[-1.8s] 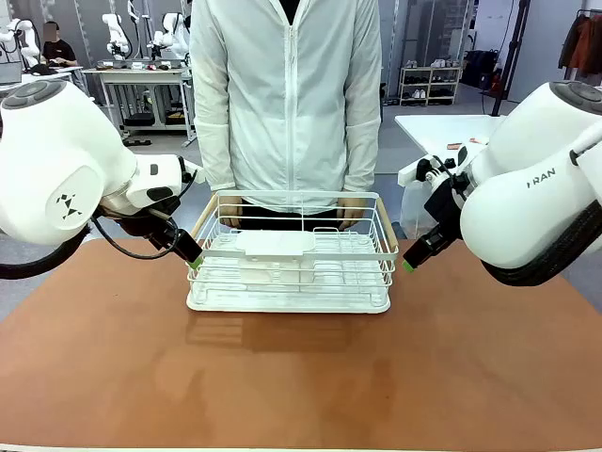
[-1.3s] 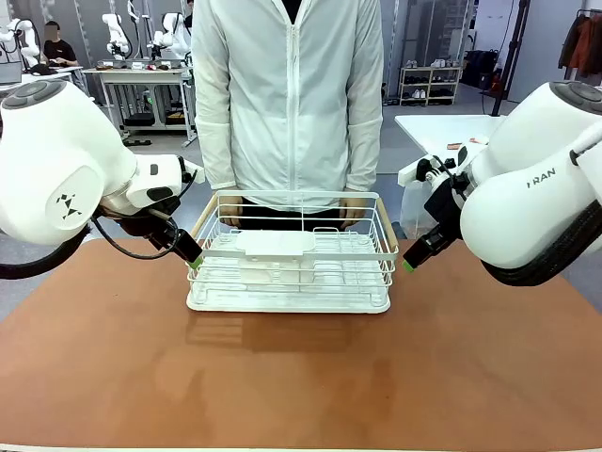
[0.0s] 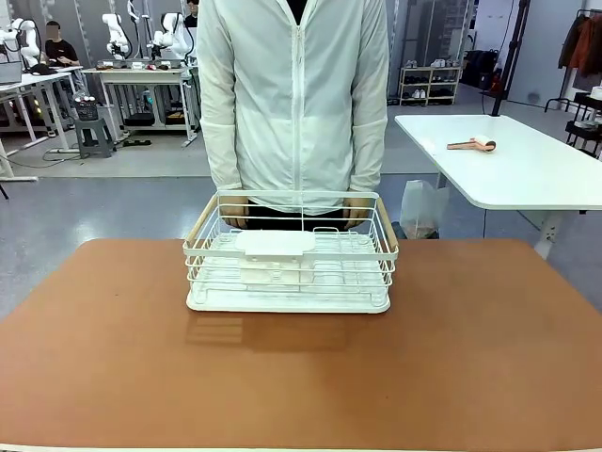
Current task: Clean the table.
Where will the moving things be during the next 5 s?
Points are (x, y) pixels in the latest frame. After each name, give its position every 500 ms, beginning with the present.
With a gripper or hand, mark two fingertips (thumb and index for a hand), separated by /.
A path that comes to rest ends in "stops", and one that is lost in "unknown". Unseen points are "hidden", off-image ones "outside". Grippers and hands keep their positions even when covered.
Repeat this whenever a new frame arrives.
lint roller with pink handle: (474, 144) (474, 144) (474, 144) (474, 144) (474, 144) (474, 144) (474, 115) (427, 107) (325, 123) (271, 130) (246, 135)
hand on the left: (246, 221)/(243, 229) (246, 221)/(242, 229) (247, 224)/(242, 233) (258, 229)/(251, 238) (314, 217)/(307, 226) (371, 204)/(363, 213) (362, 204)/(355, 212) (354, 170)/(348, 180) (321, 125)/(317, 138) (269, 131)/(265, 145) (242, 131)/(239, 143)
hand on the right: (344, 220)/(345, 230) (343, 220)/(344, 230) (351, 205)/(354, 213) (390, 167)/(399, 170) (421, 155)/(430, 159) (451, 144)/(461, 148) (462, 121)/(467, 128) (428, 112)/(431, 121) (335, 123)/(337, 134) (298, 132)/(301, 144) (331, 150)/(335, 158)

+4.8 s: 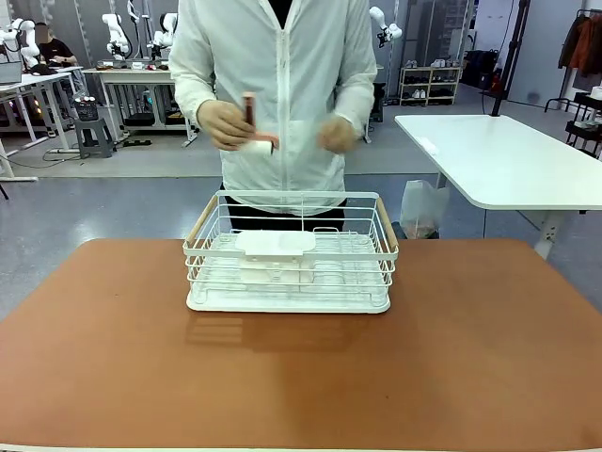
lint roller with pink handle: (256, 132) (232, 139) (207, 147) (190, 152) (183, 153) (175, 154) (175, 157) (173, 159) (173, 161) (167, 164) (166, 165)
hand on the left: (253, 129)/(248, 140) (226, 134)/(226, 147) (199, 138)/(204, 154) (179, 142)/(188, 159) (172, 143)/(182, 160) (164, 144)/(175, 162) (164, 146)/(176, 164) (162, 148)/(175, 166) (161, 151)/(173, 169) (155, 153)/(168, 172) (154, 154)/(167, 173)
hand on the right: (321, 137)/(325, 145) (345, 168)/(350, 177) (370, 199)/(374, 208) (381, 218)/(385, 227) (373, 218)/(376, 228) (365, 218)/(367, 229) stops
robot's left gripper: outside outside outside outside outside (49, 132)/(33, 186) (75, 126)/(60, 179) (113, 127)/(102, 178) (136, 132)/(125, 179) (146, 139)/(136, 181) (149, 153)/(144, 174)

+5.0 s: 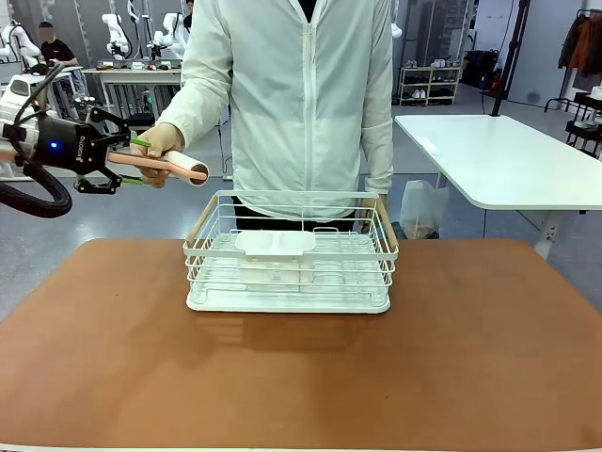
white wire dish rack: (291, 255) (291, 255) (291, 255) (291, 255) (291, 255) (291, 255) (291, 255) (291, 255) (292, 247) (309, 218) (306, 211)
hand on the left: (154, 154)/(167, 173) (157, 158)/(167, 176) (159, 165)/(157, 191) (218, 209)/(215, 223) (232, 218)/(225, 229) (206, 214)/(198, 228) (207, 220)/(195, 234) (219, 231)/(196, 239) (221, 227)/(196, 233) (240, 203)/(214, 212) (238, 198)/(214, 206)
hand on the right: (362, 221)/(364, 232) (362, 221)/(363, 232) (361, 221)/(362, 232) (359, 222)/(360, 232) (362, 219)/(367, 230) (378, 213)/(388, 226) (382, 218)/(393, 233) (372, 229)/(391, 238) (362, 224)/(387, 229) (374, 198)/(397, 206) (370, 192)/(392, 200)

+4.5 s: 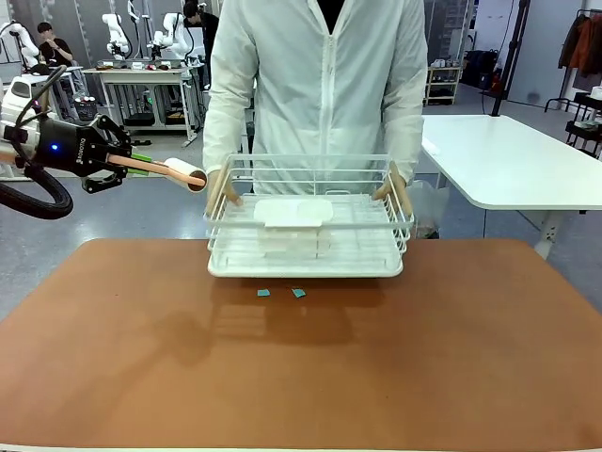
white wire dish rack: (309, 218) (306, 211) (303, 204) (300, 197) (297, 190) (294, 183) (291, 176) (289, 171) (289, 174) stops
lint roller with pink handle: (165, 170) (162, 175) (159, 180) (155, 185) (152, 190) (149, 195) (146, 200) (147, 209) (166, 234) (206, 256) (215, 257)
hand on the left: (240, 203)/(214, 212) (238, 198)/(214, 206) (236, 193)/(214, 200) (234, 188)/(214, 194) (233, 182)/(214, 188) (231, 177)/(214, 181) (229, 172)/(214, 175) (228, 168)/(215, 171) (229, 169)/(216, 174) stops
hand on the right: (374, 198)/(397, 206) (370, 192)/(392, 200) (366, 187)/(386, 194) (362, 182)/(381, 188) (358, 177)/(376, 181) (354, 171)/(371, 175) (350, 166)/(365, 169) (347, 162)/(361, 165) (345, 164)/(359, 168) (344, 167)/(359, 170) (341, 170)/(357, 172)
robot's left gripper: (149, 161)/(146, 171) (149, 161)/(146, 171) (149, 161)/(146, 171) (142, 173)/(137, 180) (141, 174)/(135, 181) (140, 175)/(134, 182) (141, 182)/(134, 189) (129, 191)/(120, 194) (160, 214)/(151, 217) (202, 240)/(194, 243) (209, 240)/(201, 243)

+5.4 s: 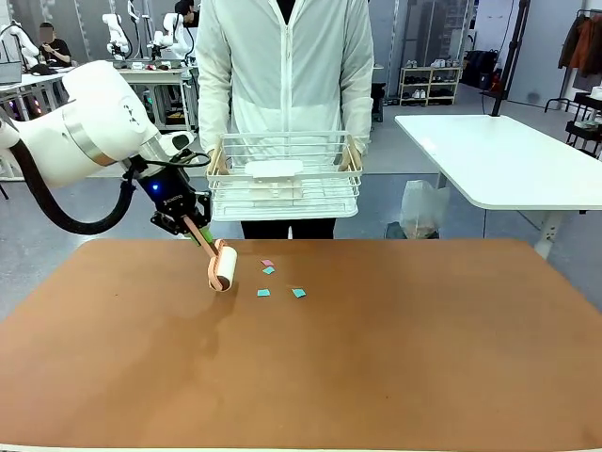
lint roller with pink handle: (215, 258) (223, 259) (240, 261) (261, 263) (287, 265) (327, 267) (330, 266) (266, 243) (236, 245) (205, 246) (175, 248)
blue paper scrap: (299, 293) (299, 293) (299, 293) (299, 293) (305, 290) (336, 277) (339, 274) (274, 251) (242, 254) (211, 256) (180, 259)
robot's left gripper: (210, 240)/(202, 243) (218, 244)/(210, 247) (225, 243)/(217, 246) (241, 246)/(233, 249) (285, 250)/(278, 253) (319, 252)/(312, 256) (323, 248)/(315, 252) (255, 223)/(246, 227) (160, 228)/(151, 232) (160, 231)/(152, 234) (168, 230)/(160, 233)

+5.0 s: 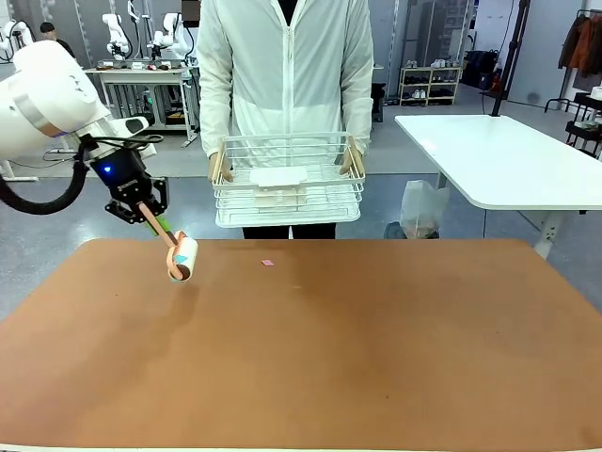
lint roller with pink handle: (175, 248) (206, 242) (228, 243) (249, 246) (269, 249) (294, 250) (294, 238) (249, 206) (154, 208) (106, 217) (113, 218)
pink paper scrap: (267, 263) (267, 263) hidden hidden hidden (303, 247) (303, 235) (259, 204) (169, 208) (123, 215) (130, 217)
blue paper scrap: (180, 259) (210, 252) (235, 258) (259, 267) (282, 277) (287, 266) (288, 254) hidden hidden (91, 239) (98, 240)
blue paper scrap: hidden hidden hidden hidden hidden (310, 266) (311, 253) hidden (150, 236) (124, 241) (130, 242)
robot's left gripper: (168, 230)/(160, 233) (202, 224)/(194, 227) (212, 226)/(205, 228) (222, 232)/(214, 235) (261, 234)/(253, 237) (289, 234)/(281, 237) (290, 227)/(282, 230) (254, 182)/(246, 185) (150, 190)/(142, 192) (99, 196)/(89, 199) (105, 197)/(96, 200)

